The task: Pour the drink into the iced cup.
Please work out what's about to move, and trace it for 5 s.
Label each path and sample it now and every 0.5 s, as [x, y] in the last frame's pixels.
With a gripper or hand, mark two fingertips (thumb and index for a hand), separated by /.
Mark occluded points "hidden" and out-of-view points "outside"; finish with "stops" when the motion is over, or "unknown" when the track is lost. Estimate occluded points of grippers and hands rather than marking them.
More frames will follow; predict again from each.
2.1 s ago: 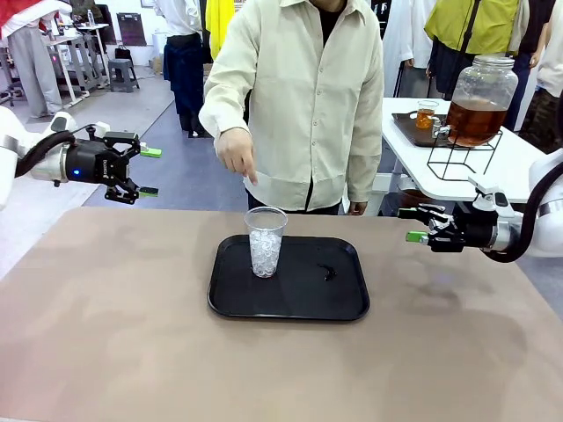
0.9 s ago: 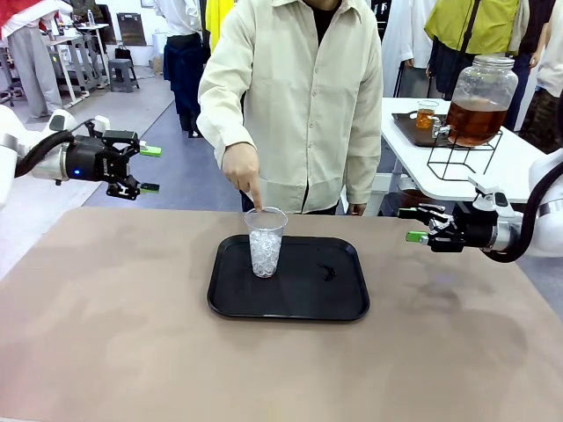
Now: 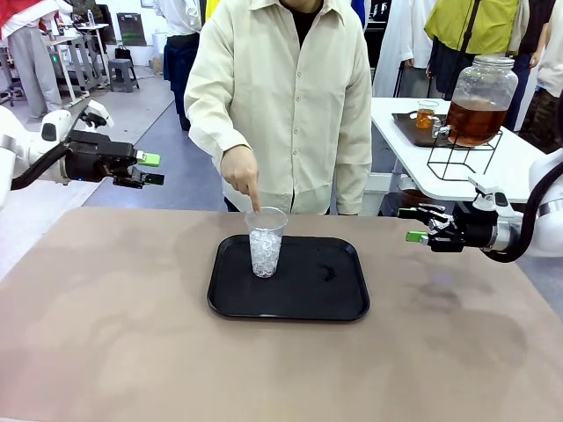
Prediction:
hand on the left: [250, 188]/[257, 213] [250, 187]/[257, 212] [250, 186]/[257, 211] [250, 185]/[257, 210] [250, 185]/[257, 210] [252, 185]/[259, 210] [254, 186]/[263, 210] [255, 186]/[264, 209] [259, 187]/[267, 211] [237, 198]/[238, 214] [220, 207]/[214, 216]
robot's left gripper: [159, 163]/[164, 180] [161, 178]/[170, 179] [170, 214]/[177, 195] [173, 218]/[179, 198] [177, 223]/[183, 203] [198, 236]/[203, 214] [216, 241]/[219, 219] [229, 246]/[232, 224] [241, 249]/[242, 227] [248, 253]/[251, 230] [250, 254]/[253, 231]

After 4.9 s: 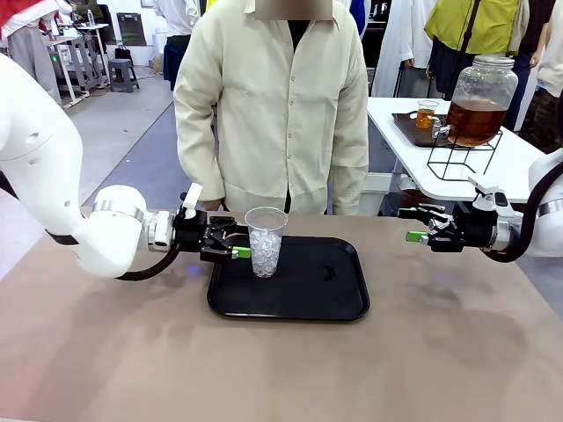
clear plastic cup with ice: [265, 243] [265, 243] [265, 243] [266, 242] [268, 241] [269, 241] [269, 241] [271, 240] [273, 231] [277, 201] [282, 177]
hand on the left: [220, 207]/[214, 216] outside outside outside outside outside [234, 207]/[228, 218] [235, 208]/[228, 219] [236, 207]/[229, 219] [237, 206]/[231, 217] [242, 206]/[236, 216]
robot's left gripper: [250, 253]/[253, 231] [252, 258]/[256, 235] [254, 260]/[257, 236] [258, 259]/[261, 235] [264, 255]/[265, 232] [267, 254]/[268, 231] [272, 256]/[273, 232] [277, 253]/[277, 236] [277, 250]/[277, 235] [281, 210]/[281, 196] [291, 184]/[289, 171]

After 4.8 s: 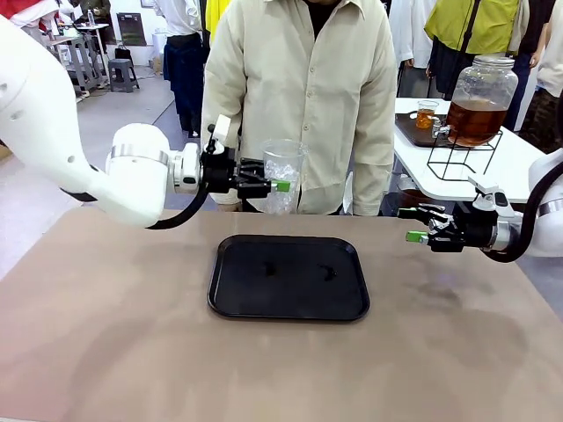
clear plastic cup with ice: [282, 176] [282, 178] [282, 178] [282, 178] [282, 178] [282, 178] [282, 178] [281, 178] [280, 177] [277, 176] [270, 174]
hand on the left: [238, 206]/[232, 216] [247, 206]/[240, 216] [265, 180]/[258, 193] [293, 132]/[274, 134] [304, 152]/[267, 164] [304, 151]/[271, 164] [302, 152]/[271, 163] [301, 152]/[270, 163] [300, 151]/[269, 162] [297, 149]/[267, 160] [289, 146]/[259, 158]
robot's left gripper: [289, 186]/[288, 173] [288, 189]/[286, 177] [288, 189]/[286, 177] [288, 189]/[286, 177] [288, 189]/[286, 177] [288, 189]/[286, 177] [288, 189]/[287, 177] [288, 189]/[287, 176] [276, 190]/[273, 171] [238, 201]/[237, 182] [198, 217]/[203, 195]

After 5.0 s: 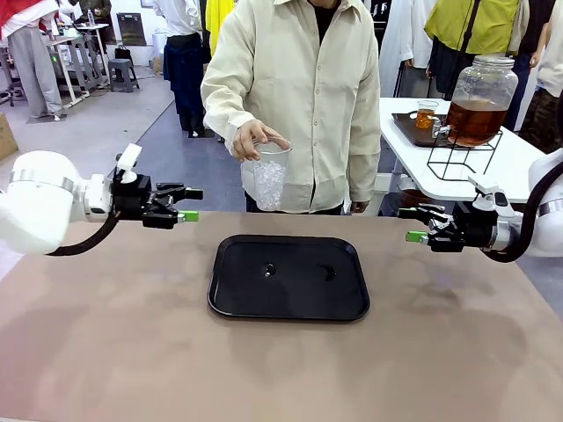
clear plastic cup with ice: [270, 174] [262, 176] [265, 178] [327, 168] [378, 157] [407, 152] [422, 151] [426, 152] stops
hand on the left: [289, 146]/[259, 158] [280, 149]/[250, 162] [283, 153]/[254, 165] [347, 142]/[335, 158] [399, 122]/[399, 139] [431, 113]/[434, 119] [444, 116]/[448, 112] [444, 119]/[449, 116] [449, 121]/[455, 118] stops
hand on the right: [353, 207]/[358, 213] [348, 207]/[354, 212] [343, 204]/[348, 208] [361, 169]/[361, 181] [380, 148]/[390, 152] [402, 143]/[419, 136] [418, 142]/[432, 133] stops

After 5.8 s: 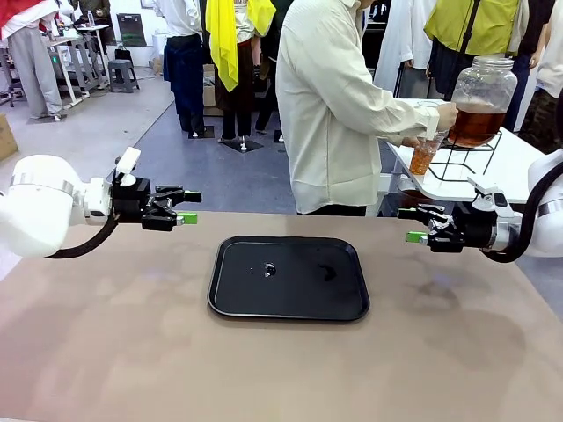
clear plastic cup with ice: [426, 151] [426, 151] [426, 151] [425, 151] [421, 149] [407, 137] [402, 126] [436, 118] stops
hand on the left: [449, 121]/[455, 119] [449, 121]/[455, 119] [447, 121]/[453, 118] [443, 121]/[448, 119] [435, 127]/[438, 126] [415, 148]/[416, 155] [391, 173]/[389, 185] [350, 210]/[346, 220] outside outside outside
hand on the right: [419, 144]/[435, 134] [419, 144]/[435, 134] [420, 144]/[435, 134] [418, 143]/[434, 134] [415, 139]/[430, 132] [405, 129]/[419, 123] [404, 119]/[416, 113] [442, 113]/[448, 104] outside outside outside

